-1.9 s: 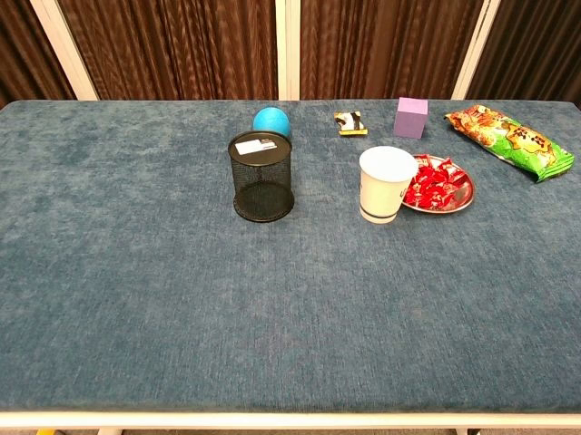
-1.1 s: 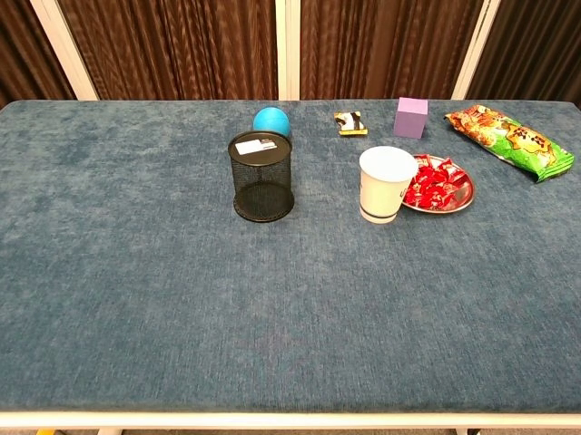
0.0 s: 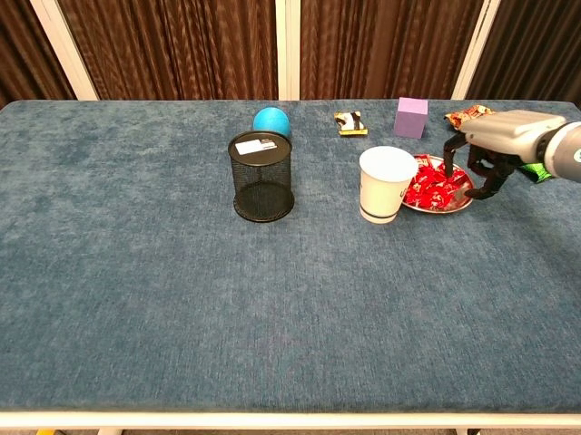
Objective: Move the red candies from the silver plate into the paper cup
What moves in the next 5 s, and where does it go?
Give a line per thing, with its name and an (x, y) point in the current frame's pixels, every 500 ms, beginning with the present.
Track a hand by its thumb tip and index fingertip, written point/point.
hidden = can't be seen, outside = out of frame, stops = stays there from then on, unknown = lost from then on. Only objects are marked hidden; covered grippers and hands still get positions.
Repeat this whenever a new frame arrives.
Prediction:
red wrapped candy: (442, 192) (442, 188) (441, 174) (412, 130) (392, 151) hidden hidden hidden hidden hidden hidden
red wrapped candy: (431, 198) (431, 198) (431, 198) (431, 198) (431, 198) (431, 198) (431, 198) (434, 192) (444, 167) (440, 124) (402, 143)
five-fingered robot hand: (466, 193)/(448, 175) (452, 194)/(437, 176) (453, 179)/(441, 164) (420, 138)/(406, 121) (407, 154)/(389, 139) (440, 148)/(415, 127) (455, 194)/(436, 179) (448, 199)/(430, 185) (455, 173)/(439, 160) (449, 130)/(433, 116) (415, 145)/(397, 132)

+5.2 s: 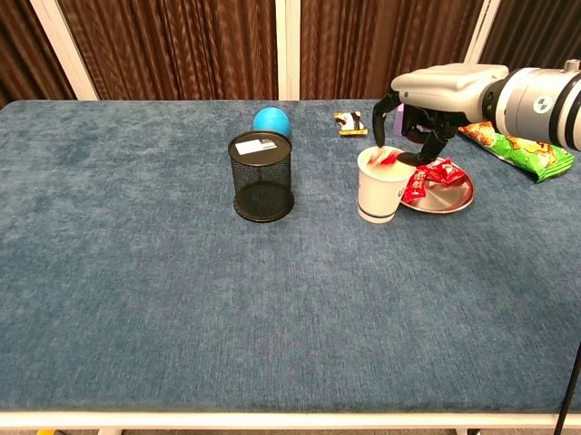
red wrapped candy: (384, 158) (380, 179) (380, 179) (380, 179) (380, 179) (380, 179) (380, 179) (380, 179) hidden hidden hidden
red wrapped candy: (417, 185) (417, 185) (418, 186) (419, 186) (420, 182) (419, 163) (428, 102) (395, 143) (381, 171) (379, 177) (379, 177)
five-fingered robot hand: (399, 158)/(380, 146) (437, 154)/(412, 132) (446, 172)/(425, 151) (430, 192)/(411, 170) (425, 191)/(409, 171) (424, 170)/(414, 153) (428, 115)/(418, 96) (393, 155)/(374, 138) (395, 159)/(366, 130) (445, 152)/(420, 127) (436, 184)/(414, 156)

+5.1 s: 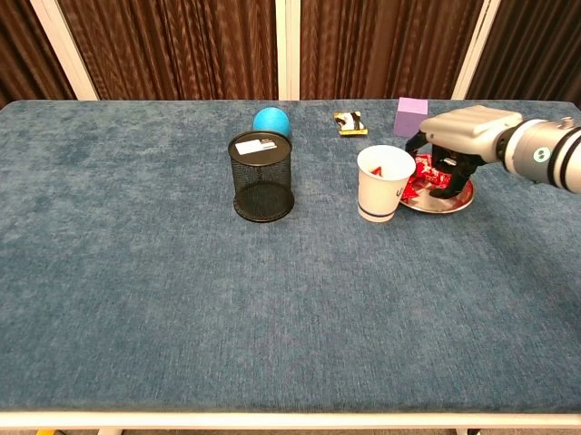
red wrapped candy: (409, 192) (407, 192) (419, 162) (409, 138) (386, 152) (371, 174) stops
red wrapped candy: (450, 179) (450, 179) (450, 179) (450, 179) (450, 179) (450, 179) (450, 178) (448, 178) (446, 172) (421, 136) (394, 127)
five-fingered robot hand: (431, 193)/(409, 164) (416, 199)/(401, 176) (426, 169)/(416, 152) (418, 144)/(408, 130) (419, 138)/(403, 119) (444, 142)/(421, 118) (467, 178)/(451, 159) (452, 187)/(438, 169) (448, 178)/(440, 168) (425, 141)/(414, 131) (394, 141)/(378, 130)

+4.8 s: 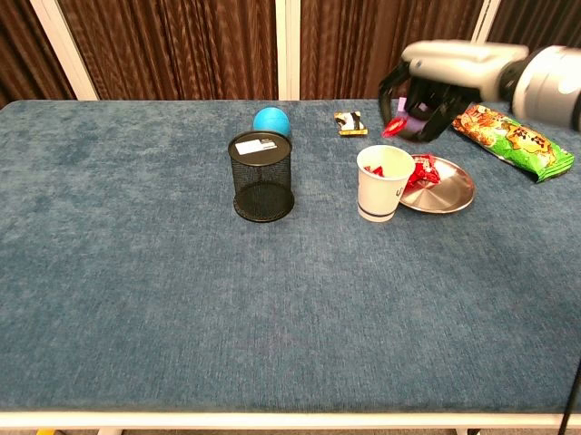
red wrapped candy: (428, 174) (428, 174) (428, 174) (427, 174) (426, 165) (405, 124) (387, 163) (383, 175) stops
five-fingered robot hand: (399, 133)/(387, 123) (385, 152)/(364, 140) (429, 161)/(413, 142) (440, 177)/(427, 158) (430, 173)/(421, 157) (410, 134)/(400, 115) (390, 147)/(372, 133) (423, 133)/(406, 118) (423, 159)/(409, 144) (413, 177)/(399, 156) (411, 173)/(399, 153)

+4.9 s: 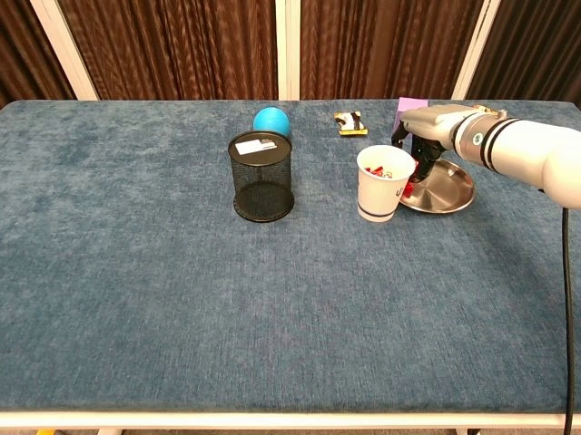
red wrapped candy: (406, 173) (409, 140) (391, 135) (377, 169) stops
red wrapped candy: (404, 187) (404, 187) (404, 187) (404, 187) (404, 187) (403, 185) (405, 174) (408, 141) (386, 135) (383, 164) (386, 164)
five-fingered robot hand: (409, 179)/(397, 159) (417, 145)/(409, 130) (401, 143)/(389, 121) (406, 137)/(384, 120) (435, 166)/(409, 148) (407, 186)/(394, 163) (409, 179)/(397, 160) (408, 146)/(398, 135) (389, 138)/(376, 127) (398, 152)/(381, 143) (446, 153)/(429, 135)

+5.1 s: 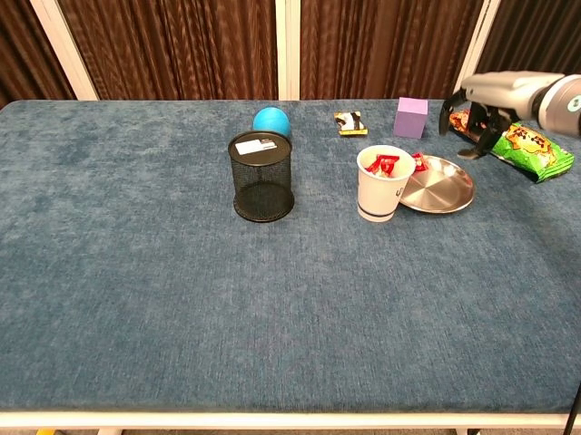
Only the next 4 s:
red wrapped candy: (416, 163) (415, 164) (412, 169) (410, 174) (409, 163) (403, 135) (383, 149) (378, 159) (377, 160)
five-fingered robot hand: (458, 153)/(442, 133) (434, 171)/(419, 154) (426, 175)/(408, 157) (416, 178)/(404, 159) (412, 168)/(403, 150) (411, 142)/(402, 126) (397, 149)/(383, 132) (406, 137)/(384, 117) outside

